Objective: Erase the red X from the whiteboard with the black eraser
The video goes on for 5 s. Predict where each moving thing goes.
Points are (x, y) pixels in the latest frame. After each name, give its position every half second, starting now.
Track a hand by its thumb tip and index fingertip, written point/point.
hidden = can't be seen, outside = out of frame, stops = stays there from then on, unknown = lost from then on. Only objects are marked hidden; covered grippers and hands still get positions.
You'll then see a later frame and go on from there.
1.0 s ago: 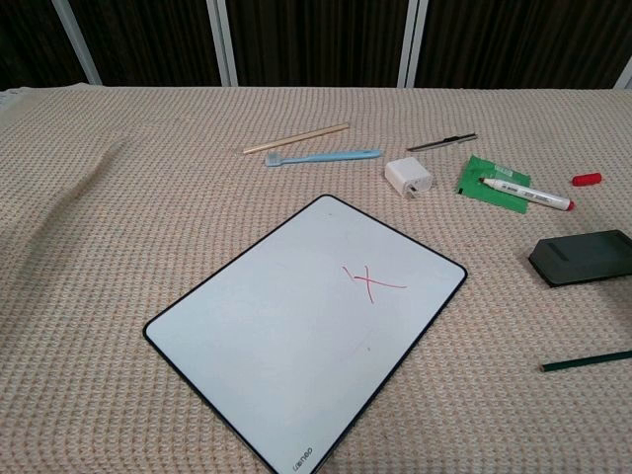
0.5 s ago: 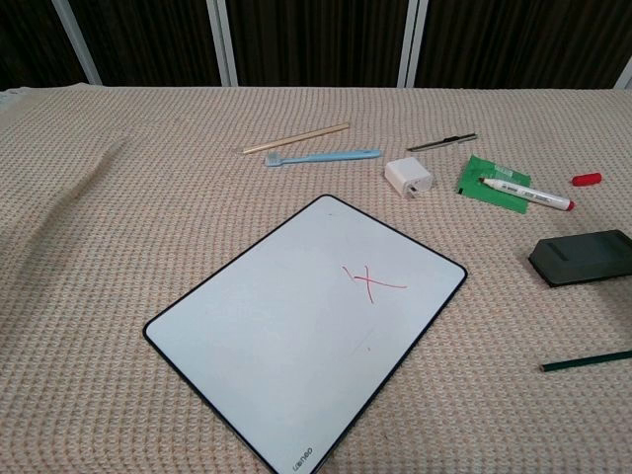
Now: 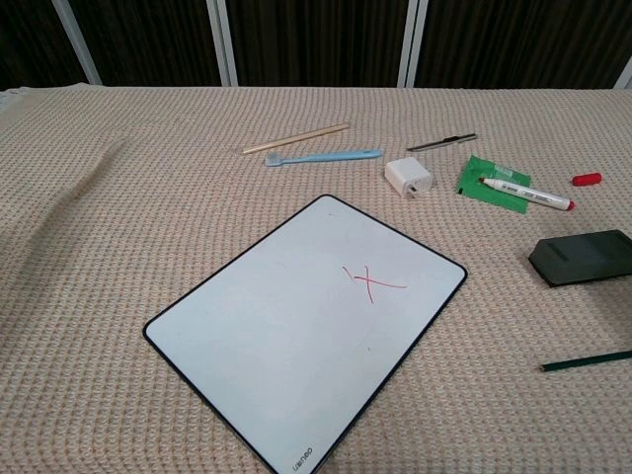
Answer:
black eraser: (587, 258) (587, 258) (587, 258) (587, 258) (584, 255) (586, 256) (558, 230) (478, 214) (393, 234) (339, 258) (362, 267)
five-fingered robot hand: outside outside (585, 260)/(523, 190) (594, 267)/(538, 209) (590, 263)/(546, 225) (591, 263)/(555, 234) (566, 237)/(532, 207) (486, 221)/(455, 191) (397, 243)/(370, 211) (339, 270)/(314, 235) (363, 280)/(336, 245)

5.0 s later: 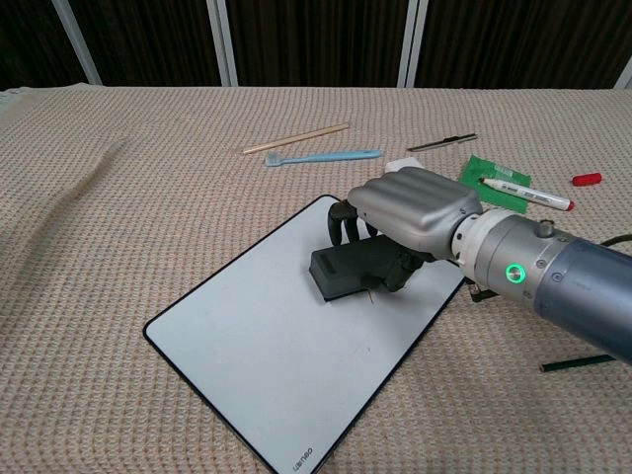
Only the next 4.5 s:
black eraser: (362, 267) (403, 278) (376, 262) (348, 244) (395, 271) (488, 253) (553, 230) (560, 235) stops
five-fingered robot hand: (363, 280)/(336, 245) (406, 294)/(376, 257) (375, 278)/(353, 239) (345, 261)/(323, 223) (393, 287)/(368, 247) (484, 270)/(458, 231) (550, 246)/(528, 207) (564, 275)/(515, 178) (609, 238)/(570, 123) outside

